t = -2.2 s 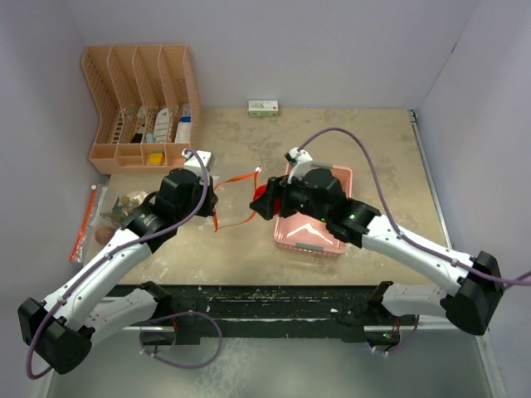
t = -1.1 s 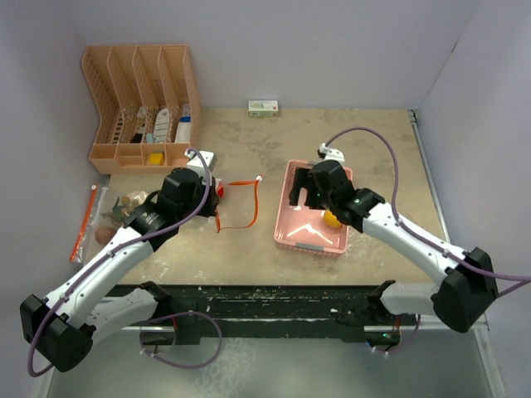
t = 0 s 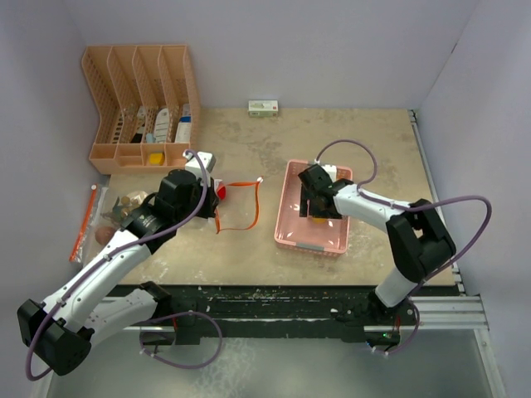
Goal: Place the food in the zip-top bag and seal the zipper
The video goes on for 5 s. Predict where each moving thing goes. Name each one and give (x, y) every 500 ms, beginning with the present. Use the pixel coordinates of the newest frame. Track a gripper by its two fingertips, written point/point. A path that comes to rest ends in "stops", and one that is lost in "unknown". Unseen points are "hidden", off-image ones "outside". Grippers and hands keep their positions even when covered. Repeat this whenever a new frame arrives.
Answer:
small yellow fruit: (319, 213) (318, 212) hidden hidden hidden (216, 211) (216, 211) (216, 211) (216, 211) (216, 211) hidden
green and orange mango: hidden (323, 182) (323, 182) (322, 183) (321, 183) (320, 183) hidden hidden hidden (246, 191) (228, 185)
pink plastic basket: (314, 208) (314, 208) (314, 208) (314, 208) (314, 208) (314, 208) (319, 205) (325, 202) stops
robot's right gripper: (308, 214)/(330, 215) (298, 203)/(314, 203) (239, 204)/(254, 200) (236, 201)/(263, 194) (306, 179)/(333, 188) (303, 181)/(326, 196) (312, 178)/(332, 195) (327, 188)/(334, 194) (294, 191)/(307, 195) (234, 223)/(245, 219) (220, 209)/(238, 204)

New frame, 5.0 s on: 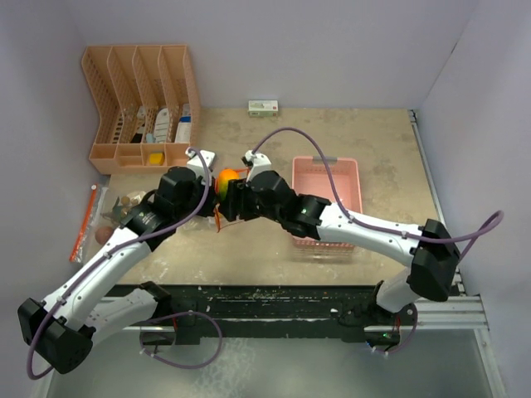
clear zip-top bag with orange zipper: (228, 203) (229, 206) (230, 206) (231, 204) (236, 208) (247, 207) (263, 200) (270, 203) (263, 220) (257, 233) (257, 234)
red apple: hidden (220, 193) (221, 193) hidden hidden hidden hidden hidden hidden (237, 249) (237, 251)
small yellow fruit: hidden (219, 212) (221, 211) hidden hidden hidden hidden hidden hidden (263, 233) (263, 234)
green and orange mango: (227, 185) (229, 202) (234, 204) (235, 199) (242, 201) (250, 199) (257, 193) (263, 205) (262, 231) (262, 250) (263, 251)
dark round fruit: hidden hidden hidden hidden (217, 224) (230, 221) (253, 216) hidden hidden hidden hidden
robot's left gripper: (219, 198)/(219, 198) (218, 199)/(218, 199) (219, 195)/(219, 195) (226, 198)/(226, 198) (240, 205)/(240, 205) (248, 212)/(248, 212) (229, 196)/(250, 208) (206, 177)/(229, 206) (211, 186)/(227, 218) (243, 191)/(247, 219) (250, 202)/(251, 214)
robot's right gripper: (219, 208)/(238, 203) (236, 207)/(265, 202) (250, 208)/(272, 207) (247, 188)/(247, 188) (235, 186)/(259, 185) (237, 183)/(255, 185) (258, 177)/(258, 177) (251, 179)/(252, 178) (258, 213)/(258, 213) (256, 219)/(256, 218) (256, 218)/(256, 218)

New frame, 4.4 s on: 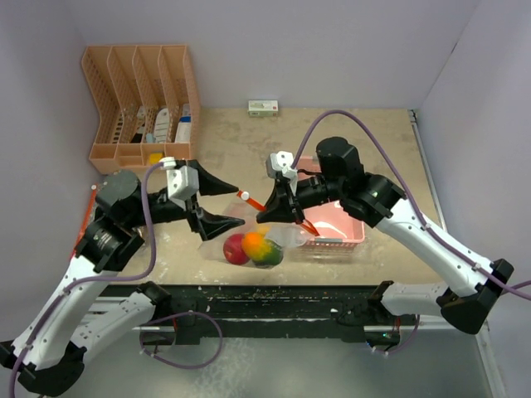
clear zip-top bag with orange zipper: (257, 233) (257, 234) (255, 234) (246, 232) (238, 228) (239, 228) (241, 230) (241, 231) (241, 233) (238, 235) (219, 230)
red apple: (237, 249) (237, 251) (237, 252) (230, 248) (222, 240) (222, 240) (223, 241) (224, 243) (224, 246) (220, 249) (194, 244)
small yellow fruit: (263, 233) (263, 234) (261, 234) (254, 230) (245, 222) (246, 223) (247, 224) (247, 226) (247, 229) (244, 232) (220, 230)
green and orange mango: (262, 250) (263, 251) (262, 251) (256, 245) (248, 236) (249, 236) (249, 238) (250, 240) (250, 243) (247, 245) (223, 242)
robot's left gripper: (239, 189)/(245, 219) (250, 202)/(250, 214) (250, 204)/(251, 220) (253, 210)/(253, 210) (244, 208)/(244, 208) (243, 209)/(243, 209) (242, 210)/(242, 210) (242, 209)/(242, 209) (243, 208)/(243, 208) (242, 207)/(242, 207) (233, 202)/(233, 202)
robot's right gripper: (257, 218)/(256, 218) (256, 219)/(256, 218) (256, 219)/(256, 218) (257, 220)/(256, 218) (265, 225)/(264, 198) (247, 206)/(249, 182) (237, 203)/(237, 185) (236, 206)/(235, 194) (234, 204)/(233, 200) (235, 204)/(235, 202) (241, 208)/(240, 206)

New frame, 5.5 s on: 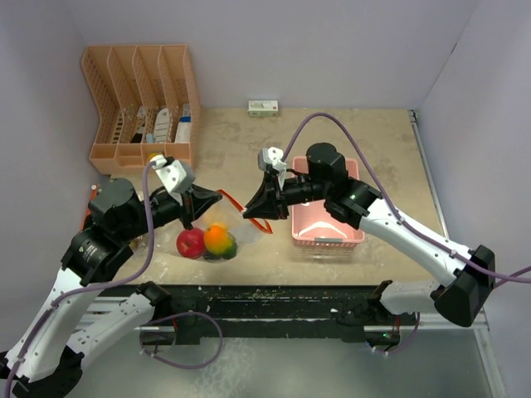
clear zip-top bag with orange zipper: (215, 228) (213, 221) (206, 221) (212, 211) (216, 207) (221, 207) stops
red apple: (192, 242) (192, 239) (182, 240) (186, 234) (191, 226) (194, 220) (197, 216) stops
small yellow fruit: (217, 229) (217, 226) (208, 227) (215, 231) (219, 226) (220, 220) stops
green and orange mango: (220, 241) (219, 236) (210, 236) (209, 229) (212, 217) (219, 207) (223, 200) stops
dark round fruit: (212, 251) (213, 246) (202, 247) (208, 250) (211, 244) (214, 238) (216, 234) stops
robot's left gripper: (221, 193)/(221, 193) (203, 184)/(203, 184) (196, 182)/(196, 182) (188, 173)/(188, 173) (181, 166)/(213, 181) (191, 172)/(221, 186) stops
robot's right gripper: (243, 214)/(243, 211) (250, 211)/(250, 209) (257, 217)/(258, 216) (264, 232)/(280, 212) (265, 192)/(290, 177) (269, 192)/(296, 180) (271, 189)/(299, 179) stops

